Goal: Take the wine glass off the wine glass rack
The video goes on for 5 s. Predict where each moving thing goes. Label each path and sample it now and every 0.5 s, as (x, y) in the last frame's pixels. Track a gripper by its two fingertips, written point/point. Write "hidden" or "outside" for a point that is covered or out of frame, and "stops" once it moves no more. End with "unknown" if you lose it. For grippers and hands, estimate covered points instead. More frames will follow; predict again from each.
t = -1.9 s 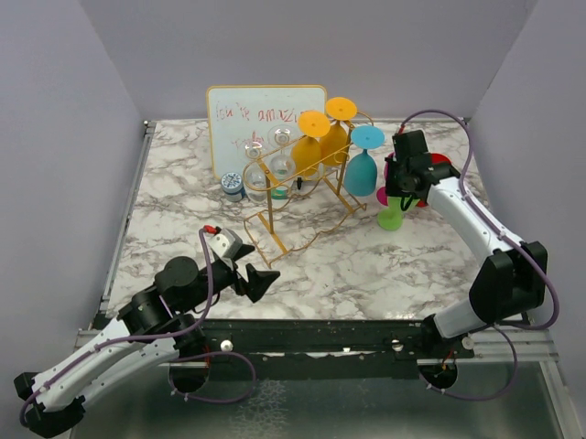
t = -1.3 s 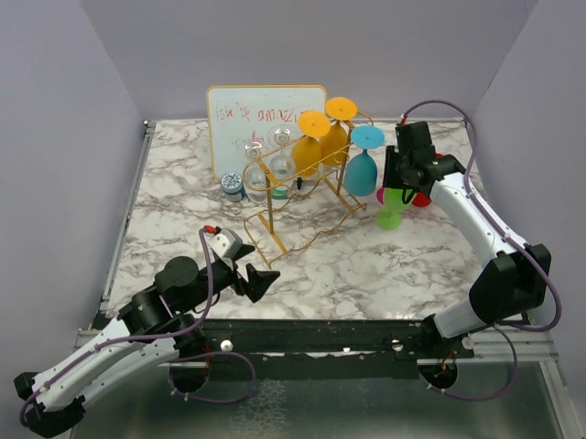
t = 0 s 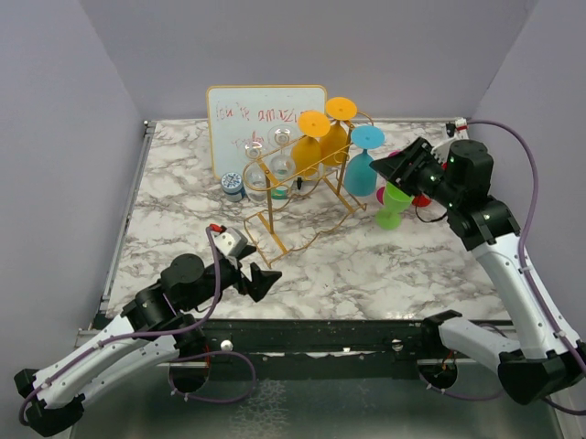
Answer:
blue wine glass: (363, 167) (363, 167) (362, 169) (361, 168) (362, 169) (363, 166) (364, 163) (364, 160) (371, 166) (377, 176) (369, 191)
robot's left gripper: (257, 249)/(281, 272) (257, 249)/(281, 272) (258, 249)/(282, 272) (258, 249)/(282, 272) (258, 250)/(282, 272) (259, 250)/(283, 273) (259, 250)/(283, 273) (259, 250)/(283, 273) (259, 250)/(283, 273) (256, 248)/(280, 271) (273, 251)/(294, 270)
robot's right gripper: (373, 163)/(382, 170) (369, 147)/(375, 155) (367, 139)/(370, 147) (367, 143)/(369, 148) (372, 144)/(373, 148) (374, 143)/(375, 145) (374, 143)/(374, 145) (378, 144)/(378, 144) (386, 149)/(386, 149) (391, 161)/(391, 161) (377, 197)/(377, 197)

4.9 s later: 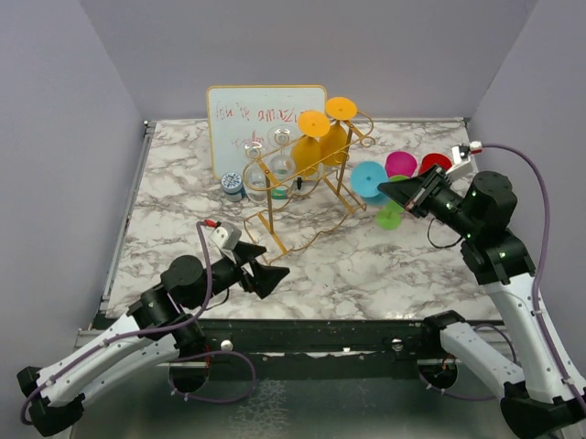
blue wine glass: (373, 187) (353, 211) (335, 234) (334, 236) (333, 238) (335, 238) (336, 232) (335, 233) (332, 253) (333, 263) (337, 267)
robot's left gripper: (267, 249)/(289, 269) (288, 250)/(306, 267) (295, 240)/(305, 254) (322, 237)/(331, 247) (332, 244)/(336, 248) (334, 246)/(336, 248) (335, 247)/(335, 247) (333, 251)/(333, 251) (325, 274)/(325, 274) (303, 294)/(303, 294) (304, 303)/(304, 303)
robot's right gripper: (382, 185)/(382, 185) (367, 219)/(367, 219) (359, 239)/(359, 239) (358, 241)/(358, 241) (358, 243)/(358, 243) (358, 243)/(358, 243) (359, 245)/(359, 245) (359, 243)/(360, 237) (360, 229)/(369, 229) (352, 234)/(351, 233) (357, 246)/(352, 243)

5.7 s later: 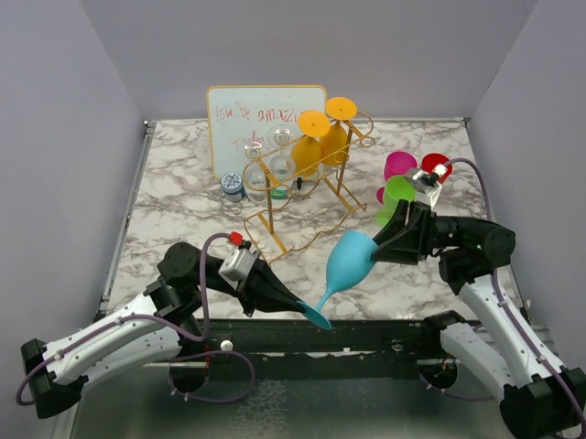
blue wine glass: (343, 273) (348, 276) (352, 276) (352, 274) (360, 265) (370, 255) (396, 246) (433, 240) (435, 219) (435, 209) (434, 207)
robot's left gripper: (307, 305)/(307, 306) (309, 306)/(309, 306) (312, 302)/(310, 309) (316, 290)/(309, 314) (312, 275)/(309, 308) (303, 265)/(311, 297) (294, 260)/(309, 289) (253, 246)/(276, 270) (240, 247)/(266, 267) (245, 249)/(271, 268) (245, 249)/(271, 268)
robot's right gripper: (370, 254)/(364, 249) (372, 256)/(370, 254) (376, 260)/(375, 259) (374, 261)/(374, 261) (366, 252)/(366, 251) (366, 243)/(366, 243) (401, 230)/(402, 230) (427, 227)/(428, 227) (421, 204)/(422, 204) (431, 194)/(432, 194) (428, 189)/(428, 189)

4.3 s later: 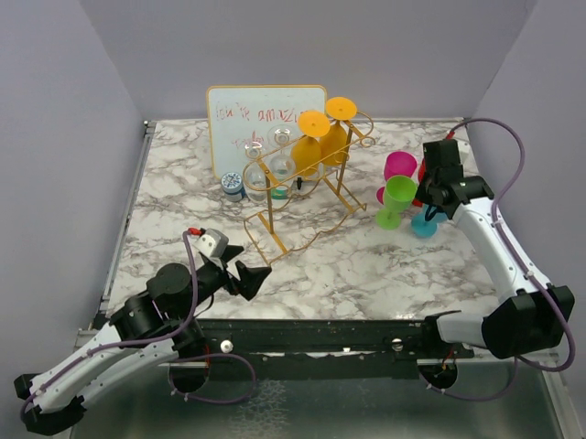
robot's left gripper: (244, 248)/(270, 267) (245, 249)/(271, 268) (248, 250)/(274, 269) (250, 252)/(276, 271) (250, 252)/(276, 271) (252, 252)/(277, 272) (253, 252)/(280, 267) (254, 260)/(281, 270) (257, 263)/(284, 272) (258, 263)/(285, 275) (263, 266)/(289, 280)
robot's right gripper: (428, 195)/(429, 196) (428, 192)/(429, 192) (425, 190)/(426, 190) (424, 189)/(427, 190) (425, 183)/(429, 185) (424, 166)/(430, 168) (387, 184)/(396, 187) (370, 222)/(383, 226) (335, 250)/(355, 251) (326, 235)/(351, 239) (317, 226)/(342, 232)

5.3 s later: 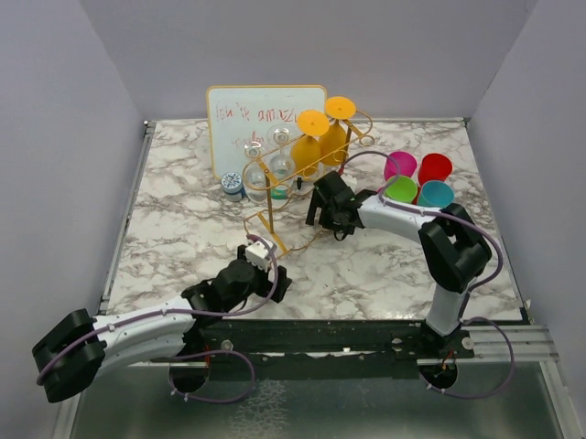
clear wine glass: (256, 173) (254, 170) (255, 171) (256, 171) (256, 171) (256, 171) (258, 174) (261, 177) (265, 181) stops
robot's left gripper: (265, 264)/(291, 279) (279, 268)/(302, 284) (281, 271)/(302, 285) (257, 259)/(285, 270) (266, 252)/(292, 266) (280, 260)/(302, 275) (286, 264)/(306, 279) (289, 272)/(308, 287) (282, 269)/(304, 284) (265, 250)/(290, 262) (236, 220)/(269, 229)
robot's right gripper: (310, 223)/(337, 229) (309, 220)/(336, 225) (312, 219)/(340, 223) (311, 219)/(339, 223) (310, 219)/(337, 224) (310, 219)/(338, 223) (309, 216)/(336, 219) (309, 217)/(336, 221) (315, 219)/(343, 223) (322, 223)/(350, 229) (329, 237)/(354, 243)

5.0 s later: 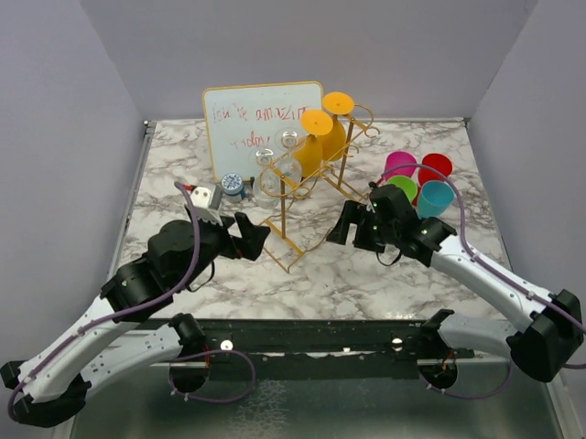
clear wine glass: (266, 181) (266, 181) (266, 181) (266, 181) (264, 180) (258, 173) (250, 164) (249, 162) (250, 162) (244, 155) (235, 145)
robot's left gripper: (236, 219)/(269, 228) (238, 163)/(279, 171) (222, 141)/(254, 138) (242, 154)/(260, 153) (252, 155)/(260, 154) (256, 153)/(258, 152) (257, 148)/(257, 148) (257, 145)/(258, 145) (257, 144)/(258, 144) (249, 138)/(249, 138) (239, 128)/(239, 128)
robot's right gripper: (329, 238)/(354, 243) (335, 238)/(359, 245) (340, 240)/(363, 247) (340, 241)/(363, 247) (339, 241)/(363, 248) stops

